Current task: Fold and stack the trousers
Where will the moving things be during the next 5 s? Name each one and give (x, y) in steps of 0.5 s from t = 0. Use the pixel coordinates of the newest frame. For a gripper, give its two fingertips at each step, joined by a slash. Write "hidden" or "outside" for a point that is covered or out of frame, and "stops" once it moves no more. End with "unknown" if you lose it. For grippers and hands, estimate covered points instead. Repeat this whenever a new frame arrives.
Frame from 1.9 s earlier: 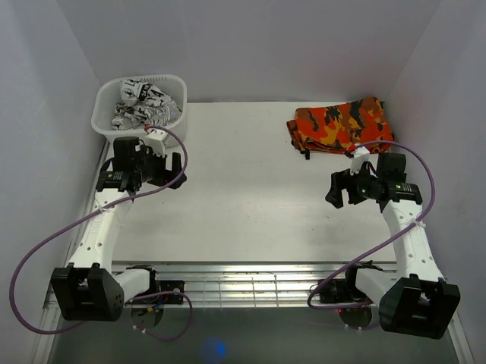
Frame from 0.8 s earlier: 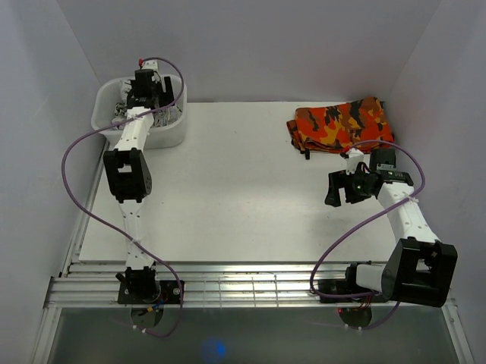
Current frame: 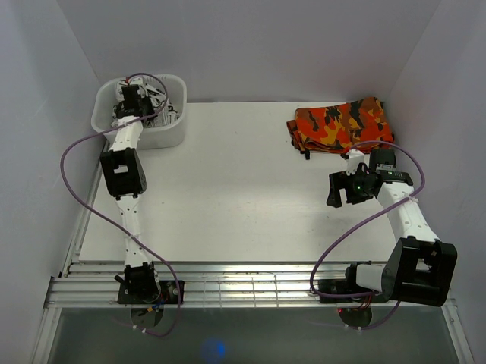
newspaper-print trousers: (145, 105) (138, 89) (143, 55) (189, 131) (199, 177) (200, 179) (200, 179) (200, 178) (199, 173) (213, 176) (234, 201)
robot's left gripper: (152, 114)/(152, 114) (133, 68)/(133, 68) outside (177, 58)/(180, 63) (163, 124)/(183, 130) (140, 145)/(160, 140) (149, 144)/(166, 140) (163, 136)/(175, 134) (168, 124)/(168, 124) (190, 119)/(190, 119) (241, 181)/(241, 181)
robot's right gripper: (328, 203)/(348, 198) (327, 200)/(347, 195) (329, 193)/(350, 186) (326, 191)/(346, 184) (325, 191)/(344, 183) (325, 192)/(344, 184) (326, 194)/(346, 186) (326, 195)/(345, 188) (325, 197)/(345, 190) (325, 197)/(345, 190) (326, 195)/(345, 185)

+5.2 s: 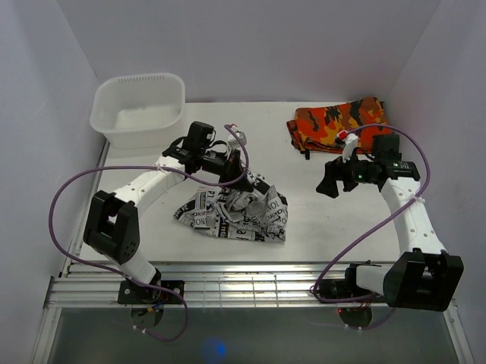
newspaper-print trousers: (240, 211) (243, 211) (246, 210) (270, 198) (280, 207) (280, 201) (270, 183) (264, 192) (262, 196) (262, 196) (273, 196)
robot's left gripper: (253, 189)/(253, 189) (274, 190)/(274, 190) (281, 192)/(281, 192) (202, 141)/(210, 152) (227, 188)/(235, 203) (222, 180)/(222, 180) (172, 177)/(172, 177) (168, 181)/(168, 181) (158, 159)/(169, 169) (171, 199)/(174, 214) (175, 203)/(175, 203)
robot's right gripper: (316, 189)/(332, 179) (294, 202)/(305, 189) (276, 207)/(285, 195) (322, 178)/(322, 178) (333, 193)/(334, 193) (354, 190)/(355, 190) (363, 210)/(364, 210) (366, 214)/(367, 213) (367, 204)/(384, 185) (358, 193)/(366, 170) (363, 185)/(364, 184)

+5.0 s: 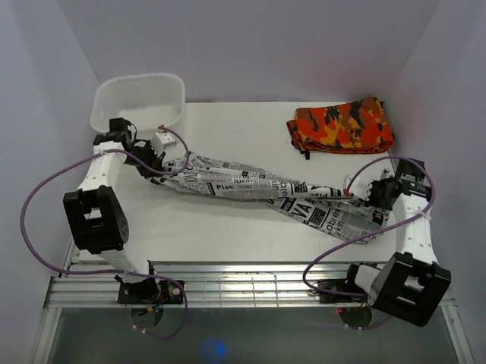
newspaper-print trousers: (275, 195) (257, 203) (258, 203) (258, 202) (257, 194) (255, 172) (252, 180) (254, 187) (252, 192) (251, 192) (238, 189)
robot's left gripper: (162, 174)/(162, 174) (141, 190)/(141, 190) (138, 190)/(138, 190) (139, 192)/(139, 192) (138, 186)/(138, 186) (120, 167)/(120, 167) (125, 206)/(125, 206) (126, 198)/(135, 214) (133, 164)/(143, 169) (162, 157)/(176, 161) (175, 162)/(175, 162)
robot's right gripper: (378, 201)/(379, 196) (398, 202)/(406, 175) (362, 175)/(373, 159) (336, 194)/(348, 181) (353, 179)/(353, 179) (437, 137)/(438, 137) (417, 191)/(418, 191) (430, 174)/(431, 174) (425, 184)/(426, 184) stops

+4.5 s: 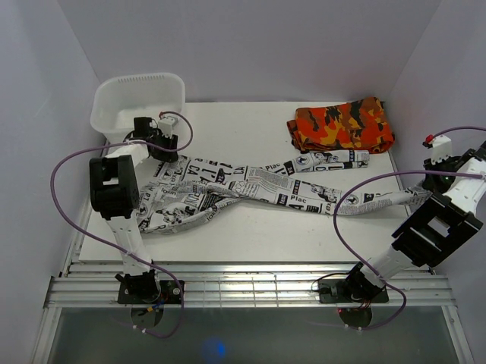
newspaper-print trousers: (252, 192) (239, 189) (225, 186) (212, 183) (217, 178) (220, 175) (220, 175) (222, 175) (226, 181) stops
robot's left gripper: (169, 156)/(178, 159) (168, 154)/(168, 154) (130, 140)/(130, 140) (111, 131)/(111, 131) (116, 140)/(122, 140) (105, 162)/(121, 162) (107, 206)/(122, 203) (121, 218)/(121, 218) (105, 203)/(105, 203) (104, 208)/(119, 205) (114, 212)/(128, 208)
robot's right gripper: (425, 187)/(425, 186) (444, 184)/(445, 184) (474, 178)/(475, 178) (402, 136)/(402, 136) (366, 122)/(386, 114) (372, 168)/(387, 162) (363, 169)/(364, 169) (389, 169)/(389, 169) (387, 207)/(403, 193) (373, 190)/(384, 177) (368, 199)/(373, 186)

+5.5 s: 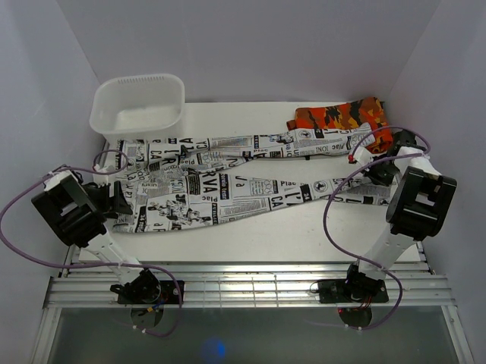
newspaper-print trousers: (228, 181) (228, 176) (229, 184) (231, 188) (233, 193) (235, 198) (235, 200) (235, 200) (235, 200) (235, 200) (241, 201)
robot's left gripper: (118, 216)/(133, 212) (118, 218)/(132, 214) (112, 216)/(130, 213) (128, 222)/(134, 222) (108, 230)/(108, 230) (88, 227)/(109, 228) (96, 197)/(115, 197) (112, 199)/(127, 194) stops
robot's right gripper: (375, 183)/(375, 183) (386, 151)/(386, 150) (387, 221)/(388, 220) (398, 217)/(398, 217) (391, 227)/(392, 219) (411, 208)/(420, 188) (370, 176)/(381, 162) (367, 132)/(378, 124) (358, 136)/(374, 132) (355, 143)/(363, 142) (359, 131)/(360, 131)

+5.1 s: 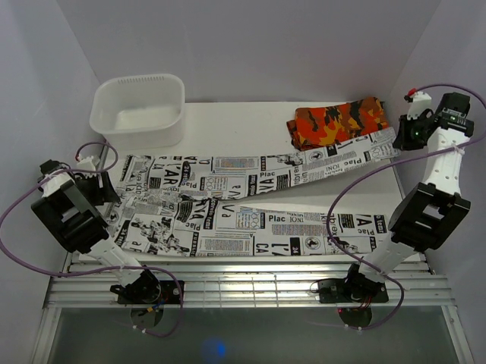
newspaper-print trousers: (243, 202) (243, 205) (243, 206) (243, 206) (241, 206) (240, 206) (240, 207) (240, 214) stops
robot's left gripper: (104, 202)/(120, 199) (104, 211)/(118, 209) (103, 214)/(120, 213) (115, 207)/(130, 209) (113, 217)/(114, 217) (96, 200)/(112, 202) (127, 190)/(137, 191) (123, 200)/(136, 202) (104, 190)/(118, 195) (110, 163)/(120, 173) (125, 173)/(130, 181)
robot's right gripper: (394, 146)/(394, 146) (384, 189)/(386, 189) (386, 209)/(402, 207) (380, 232)/(381, 232) (384, 223)/(384, 223) (385, 183)/(393, 181) (348, 180)/(353, 178) (355, 196)/(362, 191) (369, 185)/(381, 174) (366, 162)/(374, 151) (363, 163)/(370, 149)

